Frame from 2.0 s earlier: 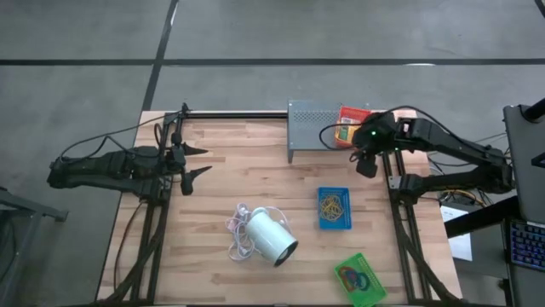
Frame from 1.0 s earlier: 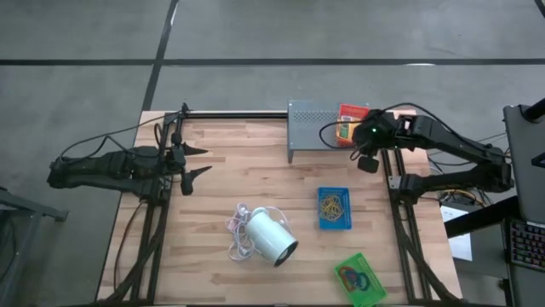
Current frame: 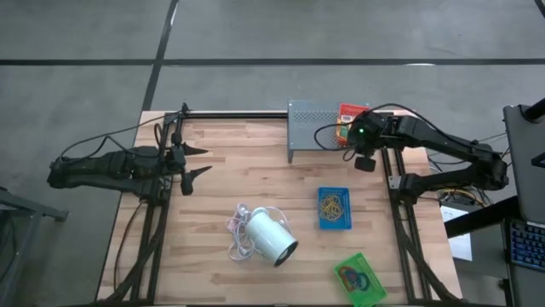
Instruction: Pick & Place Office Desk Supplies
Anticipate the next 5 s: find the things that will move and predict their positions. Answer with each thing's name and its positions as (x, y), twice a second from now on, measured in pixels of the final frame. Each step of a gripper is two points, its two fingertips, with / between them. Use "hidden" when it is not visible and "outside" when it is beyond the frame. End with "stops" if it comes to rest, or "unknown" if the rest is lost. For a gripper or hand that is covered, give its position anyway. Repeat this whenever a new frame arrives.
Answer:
robot's right gripper: (354, 146)/(355, 142) (364, 147)/(365, 144) (369, 144)/(370, 142) (373, 142)/(373, 140) (370, 137)/(371, 136) (358, 129)/(359, 127) (352, 162)/(353, 158) (344, 189)/(344, 181) (336, 195)/(336, 185) (333, 198)/(333, 188) (330, 196)/(331, 188)

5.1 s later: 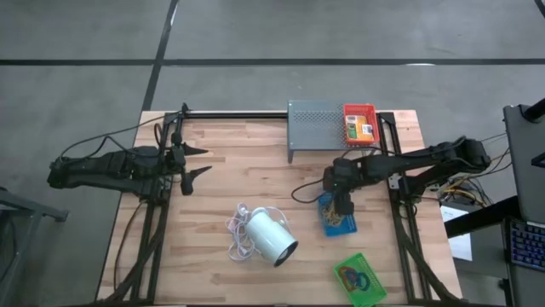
blue basket with rubber bands: (337, 213) (337, 214) (337, 216) (335, 216) (337, 215) (337, 192) (336, 168) (322, 143) (319, 132) (322, 128) (321, 126)
robot's right gripper: (331, 196)/(331, 187) (331, 201)/(331, 193) (331, 200)/(330, 196) (329, 199)/(329, 199) (333, 196)/(333, 196) (334, 170)/(334, 169) (332, 149)/(332, 149) (319, 122)/(319, 122) (317, 114)/(317, 114) (320, 110)/(320, 110) (320, 109)/(320, 105)

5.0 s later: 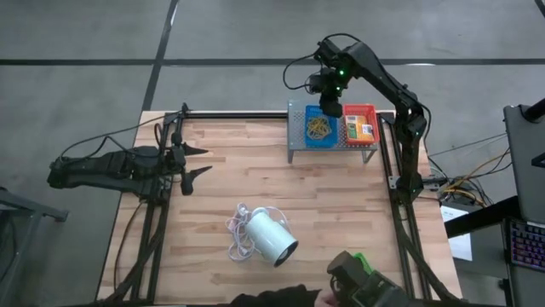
robot's right gripper: (320, 109)/(320, 105) (319, 108)/(319, 103) (320, 125)/(320, 119) (323, 143)/(323, 136) (319, 148)/(320, 141) (319, 148)/(319, 142) (326, 144)/(326, 144) (333, 141)/(333, 141) (338, 139)/(338, 139) (337, 138)/(337, 138) (334, 142)/(334, 136)

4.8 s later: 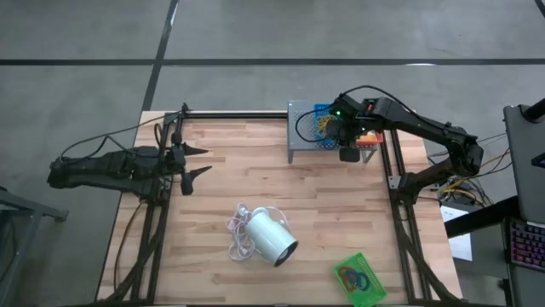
robot's right gripper: (335, 142)/(335, 138) (332, 140)/(332, 133) (331, 137)/(331, 129) (338, 158)/(337, 148) (351, 188)/(355, 182) (350, 239)/(359, 239) (382, 279)/(391, 275) (382, 283)/(391, 279) outside/(388, 305) (375, 305)/(376, 299) outside/(376, 300)

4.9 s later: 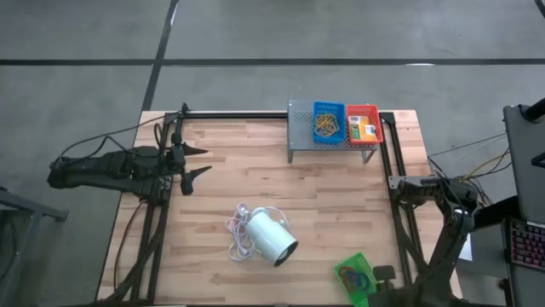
green basket with colored rings: (359, 281) (359, 281) (358, 279) (358, 270) (359, 259) (363, 229) (361, 205) (353, 178) (336, 147) (314, 125) (297, 113)
robot's right gripper: outside/(375, 299) (378, 304)/(375, 293) (375, 303)/(373, 296) (370, 297)/(370, 297) (368, 283)/(368, 283) (372, 248)/(372, 248) (365, 232)/(365, 232) (361, 195)/(361, 194) (345, 167)/(345, 166) (321, 139)/(321, 139) (302, 129)/(302, 129)

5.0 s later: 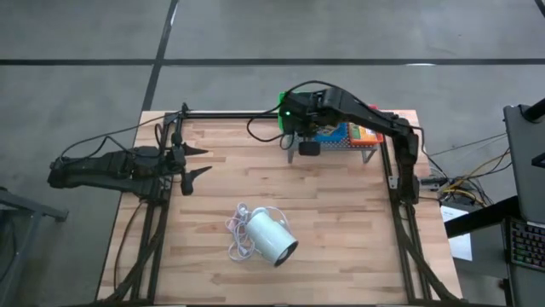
green basket with colored rings: (296, 113) (296, 117) (297, 119) (299, 121) (302, 123) stops
robot's right gripper: (301, 129)/(301, 129) (299, 133)/(299, 133) (302, 139)/(302, 138) (301, 139)/(301, 139) (306, 139)/(306, 139) (310, 141)/(310, 141) (305, 145)/(306, 139) (302, 145)/(303, 136) (293, 131)/(295, 121) (310, 138)/(313, 127) (337, 153)/(339, 142)

